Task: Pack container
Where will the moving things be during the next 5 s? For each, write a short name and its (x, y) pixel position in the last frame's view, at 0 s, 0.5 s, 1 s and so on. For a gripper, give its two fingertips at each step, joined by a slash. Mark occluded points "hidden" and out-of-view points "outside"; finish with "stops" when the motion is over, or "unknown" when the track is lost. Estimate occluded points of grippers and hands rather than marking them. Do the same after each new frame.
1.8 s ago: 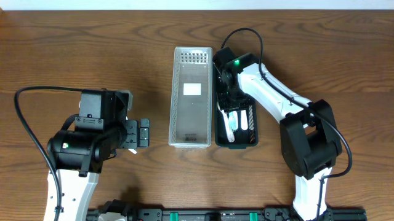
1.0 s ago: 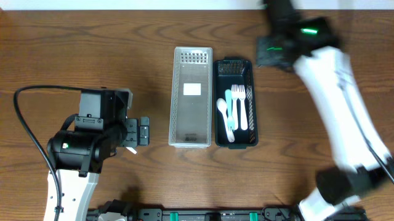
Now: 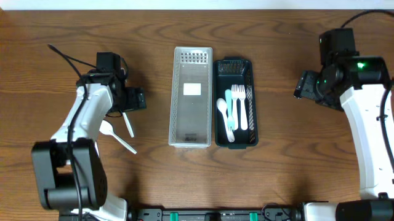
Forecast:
white plastic spoon: (124, 114) (124, 114) (124, 114) (124, 114) (124, 114) (124, 114) (127, 117) (165, 94) (196, 106) (198, 115) (198, 115)
robot's left gripper: (111, 110)/(139, 104) (113, 110)/(140, 103) (108, 118)/(134, 109) (109, 121)/(134, 111) (112, 119)/(136, 112) (122, 115)/(128, 113) (125, 118)/(126, 118) (164, 89)/(164, 89) (195, 100)/(196, 100) (171, 98)/(200, 105) (80, 116)/(112, 94)
robot's right gripper: (303, 91)/(330, 101) (325, 104)/(346, 121) (323, 103)/(344, 120) (323, 104)/(344, 121) stops

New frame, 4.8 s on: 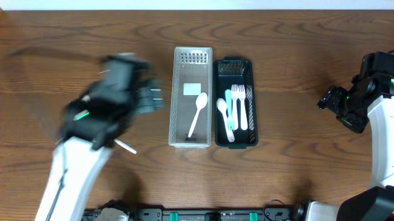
white plastic spoon: (116, 139) (116, 139) (116, 139) (116, 139) (115, 139) (115, 141) (114, 143) (114, 143) (118, 128) (158, 102) (186, 110)
robot's left gripper: (109, 100)/(145, 90) (88, 137)/(109, 110) (105, 149)/(119, 123) (105, 154)/(117, 128) (106, 159)/(118, 133) (106, 159)/(118, 133) (108, 154)/(117, 135) (112, 145)/(113, 142) (114, 129)/(114, 129) (154, 89)/(154, 89) (188, 106)/(190, 107)
robot's right gripper: (321, 106)/(344, 122) (320, 108)/(344, 124) (319, 111)/(344, 127) (319, 111)/(344, 127) (318, 115)/(343, 131) stops

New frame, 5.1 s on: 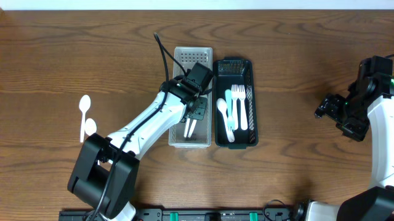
white plastic spoon: (94, 142) hidden hidden hidden (94, 142) (94, 142) (98, 140) (123, 126) (153, 109) (179, 98) (191, 113)
robot's left gripper: (184, 107)/(194, 109) (152, 92)/(182, 98) (61, 128)/(93, 108) (85, 147)/(110, 130) (90, 145)/(114, 130) (89, 142)/(108, 129) (95, 138)/(102, 134) (99, 137)/(100, 137) (120, 108)/(121, 108) (185, 90)/(186, 90) (182, 106)/(196, 109)

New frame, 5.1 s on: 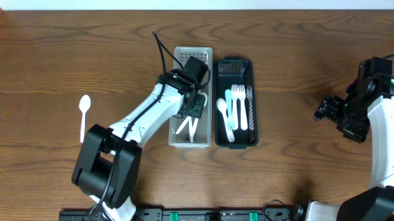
white plastic spoon: (84, 118) hidden hidden (84, 118) (87, 117) (89, 117) (92, 116) (99, 110) (155, 75) (190, 79) (196, 95)
robot's left gripper: (180, 106)/(196, 111) (95, 70)/(128, 69) (45, 101)/(71, 89) (70, 113)/(94, 108) (78, 117)/(104, 116) (86, 115)/(97, 115) (91, 115)/(92, 115) (99, 109)/(99, 109) (157, 71)/(157, 71) (193, 89)/(194, 89) (187, 98)/(198, 99)

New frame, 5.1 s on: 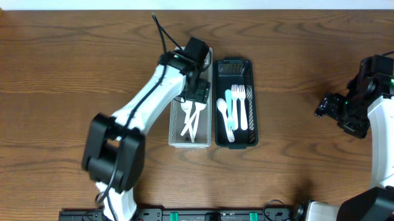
robot's left gripper: (177, 90)/(203, 95) (124, 48)/(160, 49) (81, 41)/(116, 34) (84, 68)/(121, 60) (87, 129)/(124, 123) (89, 149)/(125, 144) stops
robot's right gripper: (317, 113)/(345, 128) (268, 63)/(300, 66) (268, 41)/(302, 37) (286, 73)/(323, 72) (292, 134)/(327, 139) (293, 135)/(327, 140) (298, 150)/(333, 156) (315, 136)/(351, 145) (297, 117)/(334, 121) (291, 121)/(327, 123) (291, 121)/(327, 123)

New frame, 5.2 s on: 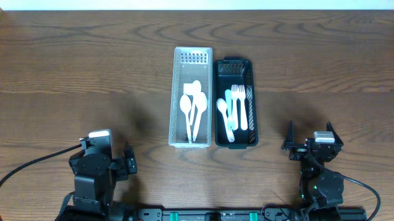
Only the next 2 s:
robot's left gripper: (89, 149)/(125, 144) (93, 130)/(127, 124) (111, 123)/(144, 127) stops

